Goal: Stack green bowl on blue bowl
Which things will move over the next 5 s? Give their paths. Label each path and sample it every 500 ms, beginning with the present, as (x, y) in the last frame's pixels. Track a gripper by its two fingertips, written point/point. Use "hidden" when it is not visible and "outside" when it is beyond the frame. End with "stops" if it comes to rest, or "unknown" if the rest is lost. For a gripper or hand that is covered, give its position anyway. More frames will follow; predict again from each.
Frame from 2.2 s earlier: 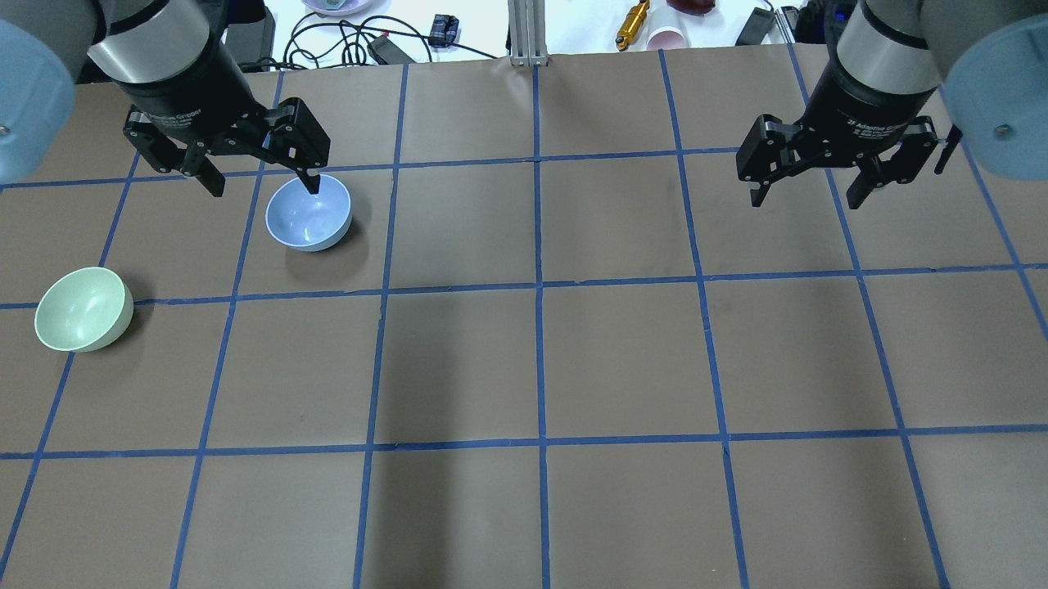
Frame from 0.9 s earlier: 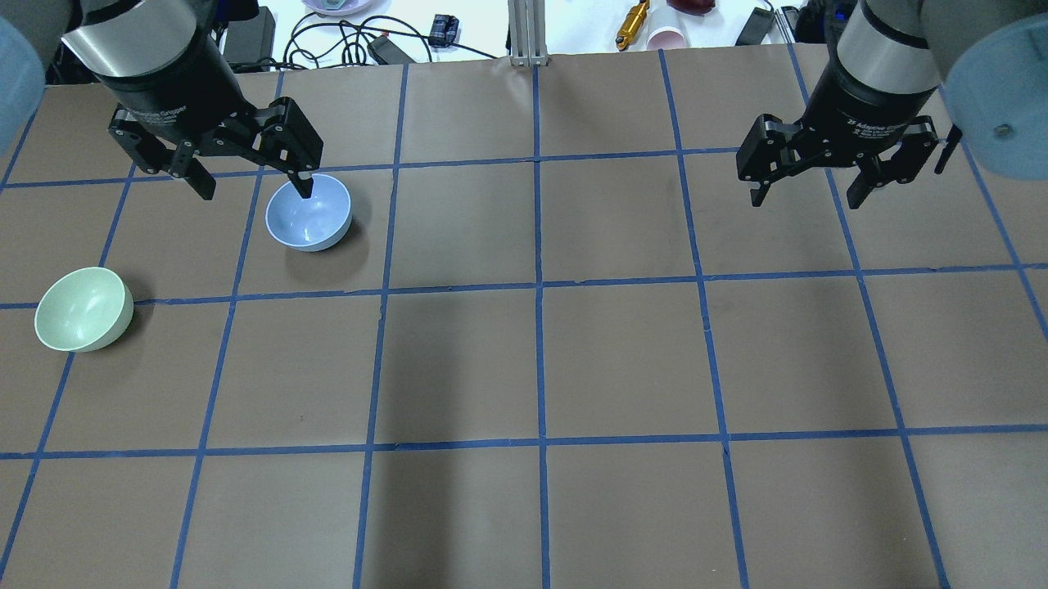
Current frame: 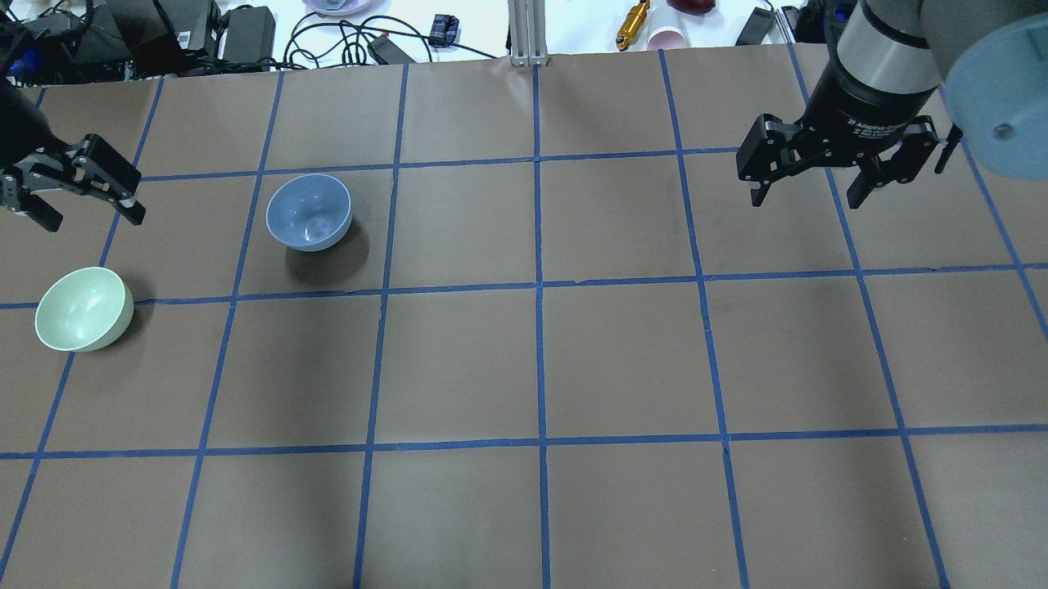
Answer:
robot's left gripper: (64, 224)/(142, 218) outside/(68, 256) outside/(43, 274) outside/(48, 290) (18, 299)/(63, 302) (40, 307)/(82, 310) (48, 318)/(89, 318) (56, 324)/(88, 323) (72, 327)/(82, 326) (68, 325)/(74, 325) (62, 321)/(67, 321)

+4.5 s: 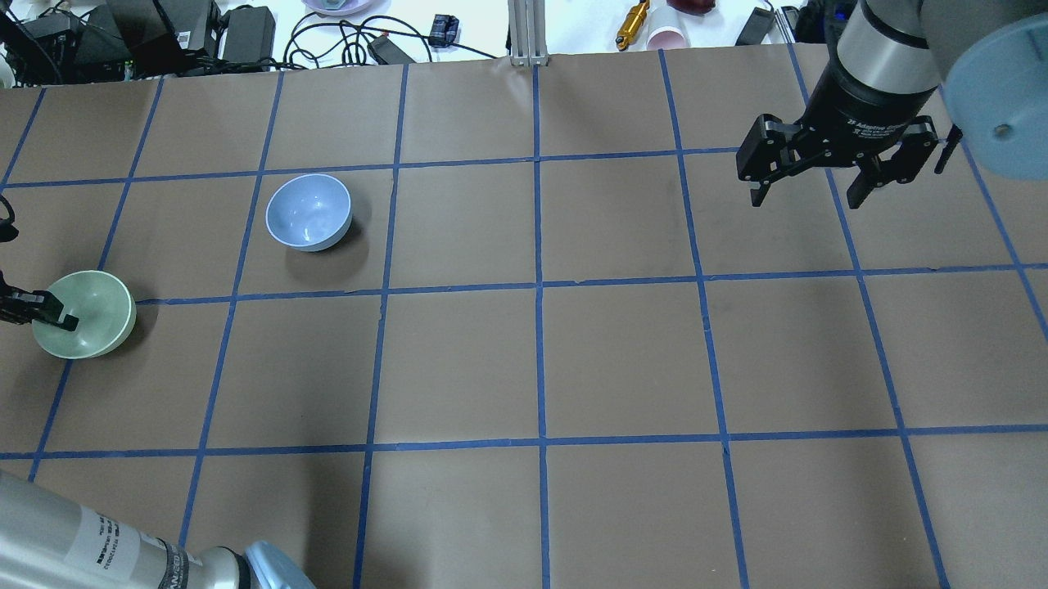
green bowl: (84, 314) (79, 312) (77, 295) (111, 247) (160, 210) (209, 185) (259, 164) (271, 164) (281, 164) (280, 167) (291, 187)
robot's left gripper: (68, 325)/(75, 325) (63, 321)/(67, 321) (52, 308)/(56, 307) (93, 264)/(97, 262) (158, 221)/(163, 219) (203, 203)/(207, 201) (243, 192)/(247, 189) (260, 189)/(264, 186) (264, 190)/(268, 188) (261, 194)/(266, 191) (249, 200)/(274, 185)

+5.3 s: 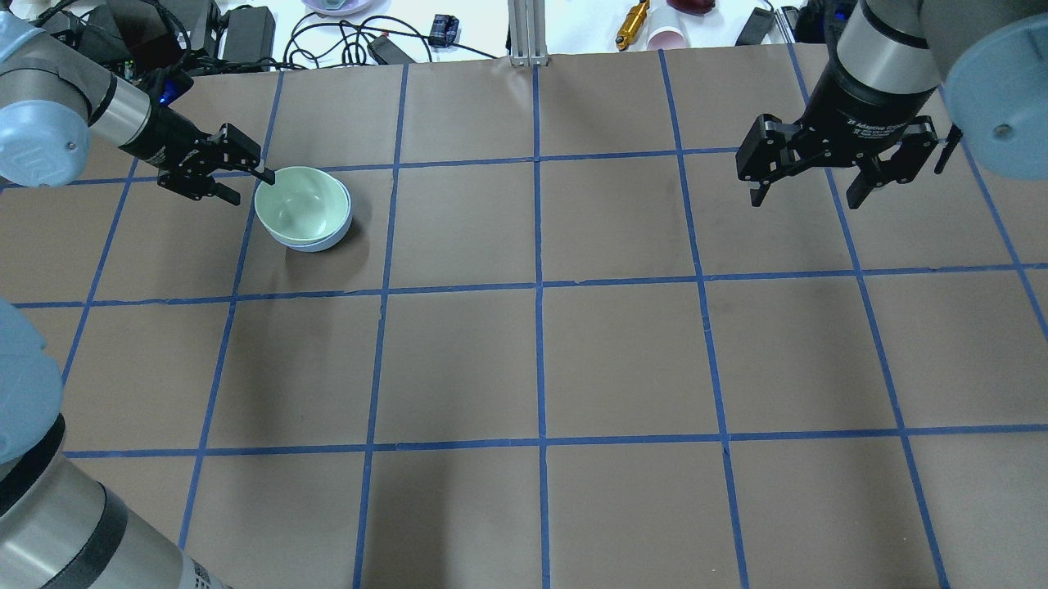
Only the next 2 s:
robot's left gripper: (242, 199)/(274, 180) (222, 183)/(264, 164) (208, 165)/(273, 154) (226, 163)/(304, 157) (214, 186)/(301, 181)

